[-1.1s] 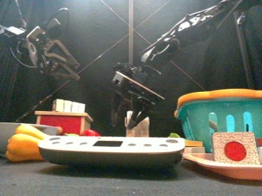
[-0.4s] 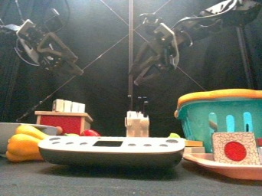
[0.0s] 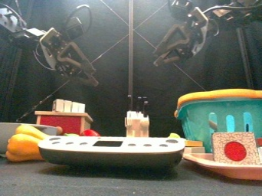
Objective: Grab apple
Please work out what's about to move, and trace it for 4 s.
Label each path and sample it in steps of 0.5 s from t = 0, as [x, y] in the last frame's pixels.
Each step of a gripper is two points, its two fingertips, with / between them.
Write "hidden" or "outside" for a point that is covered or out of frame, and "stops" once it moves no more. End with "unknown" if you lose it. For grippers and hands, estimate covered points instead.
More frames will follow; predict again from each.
left gripper: [95, 71]/[97, 84] [102, 105]/[101, 111] [97, 129]/[96, 127] [93, 132]/[95, 129] [89, 135]/[93, 132] [84, 140]/[89, 136] [92, 140]/[96, 136] [90, 140]/[95, 137] [88, 140]/[94, 137]
right gripper: [154, 54]/[155, 65] [168, 59]/[167, 70] [170, 62]/[169, 73] [170, 62]/[169, 74] [170, 63]/[169, 74] [170, 66]/[169, 76] [170, 68]/[169, 78] stops

